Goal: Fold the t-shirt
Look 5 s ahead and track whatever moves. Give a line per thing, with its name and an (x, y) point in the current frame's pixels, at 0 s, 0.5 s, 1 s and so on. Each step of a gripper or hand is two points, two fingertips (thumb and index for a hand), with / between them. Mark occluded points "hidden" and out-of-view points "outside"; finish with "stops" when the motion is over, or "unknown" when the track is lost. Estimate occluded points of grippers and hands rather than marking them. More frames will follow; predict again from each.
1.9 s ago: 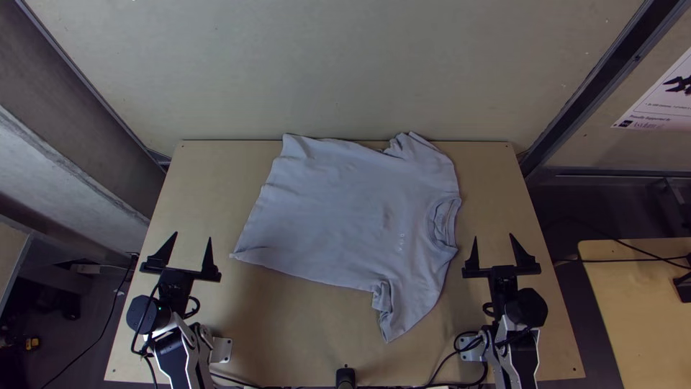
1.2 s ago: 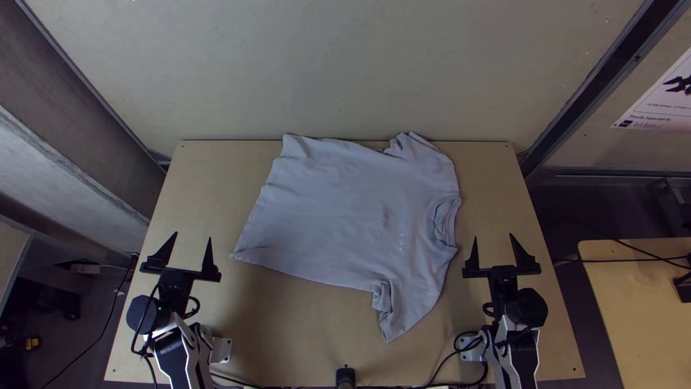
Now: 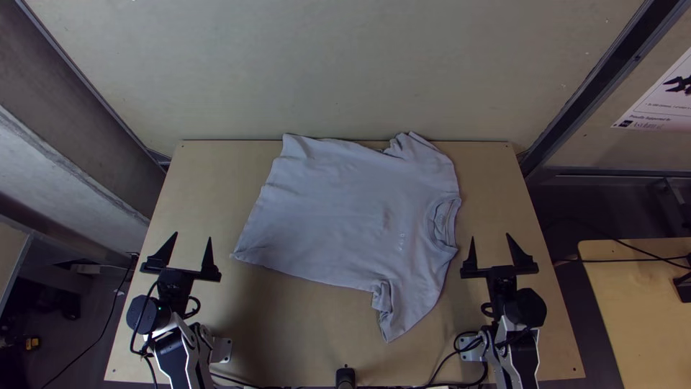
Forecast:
hand on the left: outside outside outside outside outside outside outside outside (292, 384)/(294, 375) (293, 376)/(295, 367) (294, 367)/(297, 358)
robot's left gripper: (178, 232)/(215, 238) (180, 232)/(216, 238) (184, 232)/(219, 239) (182, 231)/(218, 239) (164, 198)/(203, 209) (191, 173)/(222, 188) (222, 134)/(247, 151) (250, 121)/(271, 136) (267, 128)/(286, 143) (271, 123)/(290, 138) (278, 126)/(297, 140)
robot's right gripper: (471, 236)/(507, 233) (470, 236)/(506, 233) (470, 236)/(506, 233) (471, 238)/(507, 234) (476, 222)/(514, 215) (471, 205)/(508, 196) (459, 187)/(493, 178) (449, 167)/(480, 159) (442, 159)/(470, 153) (435, 158)/(461, 151) (429, 154)/(454, 149)

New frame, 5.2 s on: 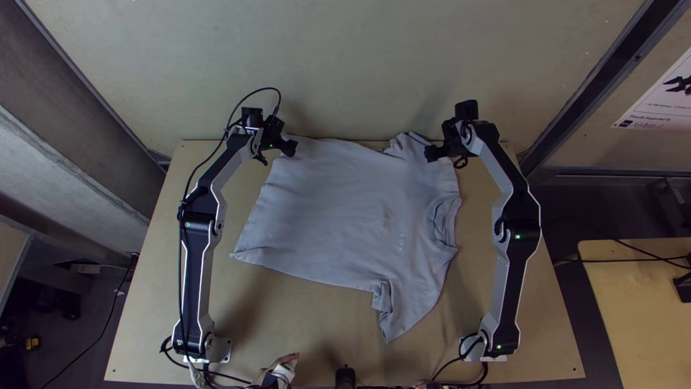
light grey t-shirt: (361, 221) (361, 221) (361, 221) (361, 221) (361, 221) (361, 221) (360, 222) (358, 227) (355, 232) (354, 235) (355, 238)
hand on the left: (295, 363)/(298, 354) (296, 363)/(300, 356) (295, 364)/(293, 357) (292, 365)/(286, 356) (286, 364)/(281, 355) (282, 367)/(277, 358) (279, 371)/(272, 361) outside outside outside outside
robot's left gripper: (278, 128)/(297, 142) (279, 131)/(297, 145) (279, 132)/(297, 145) (279, 130)/(297, 144) (279, 129)/(297, 144) (278, 129)/(297, 143) (272, 116)/(292, 129) (263, 132)/(283, 145) (255, 139)/(276, 153) (260, 160)/(260, 160) (259, 176)/(259, 176)
robot's right gripper: (428, 155)/(452, 149) (424, 158)/(447, 153) (422, 159)/(445, 154) (422, 156)/(445, 150) (422, 155)/(444, 148) (421, 155)/(444, 148) (420, 145)/(444, 136) (423, 152)/(448, 143) (414, 170)/(441, 156) (412, 209)/(437, 194) (413, 235)/(436, 220)

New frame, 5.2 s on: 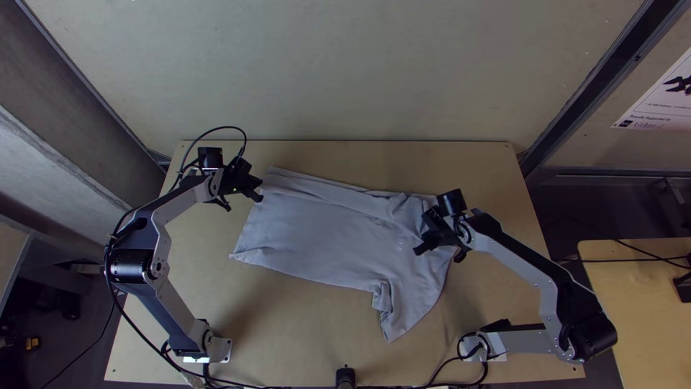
robot's left gripper: (259, 180)/(259, 180) (251, 175)/(269, 191) (243, 179)/(262, 194) (243, 184)/(257, 205) (247, 209)/(252, 235) (248, 219)/(247, 247) (253, 226)/(250, 254) (253, 238)/(247, 266) (254, 241)/(248, 269) (254, 240)/(247, 268) (253, 248)/(244, 275)
robot's right gripper: (412, 245)/(433, 230) (411, 247)/(432, 232) (414, 247)/(436, 234) (414, 277)/(434, 258) (410, 305)/(425, 279) (411, 325)/(422, 296) (410, 329)/(420, 300) (408, 330)/(418, 301) (410, 328)/(419, 299) (410, 325)/(420, 296) (408, 323)/(418, 294)

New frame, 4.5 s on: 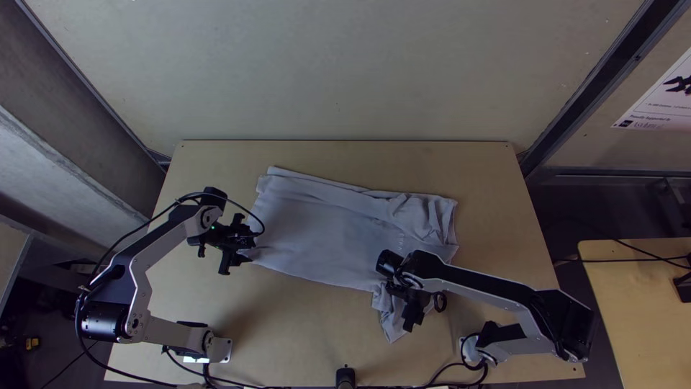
light grey t-shirt: (355, 239) (356, 238) (357, 238) (356, 235) (355, 231) (352, 223) (350, 215) stops
robot's left gripper: (254, 240)/(247, 268) (253, 248)/(244, 275) (249, 239)/(242, 266) (249, 226)/(244, 254) (251, 213)/(247, 240) (252, 203)/(250, 229) (250, 206)/(250, 206) (262, 175)/(261, 197) (272, 178)/(272, 178) (276, 178)/(276, 178) (277, 169)/(275, 192)
robot's right gripper: (410, 325)/(420, 296) (408, 323)/(418, 294) (408, 318)/(420, 291) (405, 307)/(420, 282) (408, 287)/(426, 264) (413, 252)/(433, 233) (420, 230)/(441, 215) (422, 223)/(443, 209) (428, 221)/(449, 207) stops

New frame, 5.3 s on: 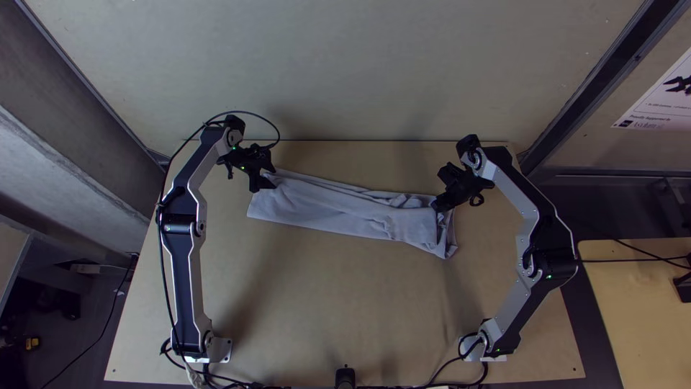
light grey t-shirt: (351, 212) (351, 212) (351, 212) (351, 212) (351, 212) (351, 212) (351, 212) (351, 212) (353, 212) (348, 215) (320, 218)
robot's left gripper: (273, 169)/(274, 191) (263, 166)/(266, 188) (253, 169)/(260, 185) (242, 177)/(252, 185) (246, 186)/(255, 192) (247, 191)/(256, 195) (258, 194)/(266, 198) (269, 193)/(278, 197) (274, 193)/(285, 197) (267, 203)/(277, 207) (231, 209)/(241, 213)

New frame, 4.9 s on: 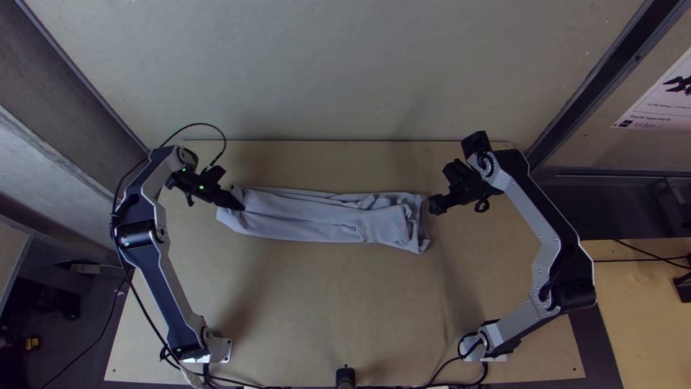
light grey t-shirt: (326, 217) (301, 221) (291, 221) (302, 221) (312, 221) (324, 218) (329, 218) (334, 219) (337, 219) stops
robot's left gripper: (237, 207)/(247, 211) (205, 215)/(215, 221) (206, 208)/(216, 217) (225, 201)/(237, 212) (255, 203)/(269, 217) (288, 193)/(306, 206) (311, 197)/(329, 209) (330, 201)/(348, 213) (339, 203)/(357, 215) (348, 207)/(366, 220) (348, 209)/(365, 222)
robot's right gripper: (427, 212)/(451, 203) (420, 214)/(444, 204) (417, 218)/(441, 208) (418, 218)/(443, 208) (417, 221)/(442, 211) (418, 223)/(442, 213) (425, 221)/(451, 211) stops

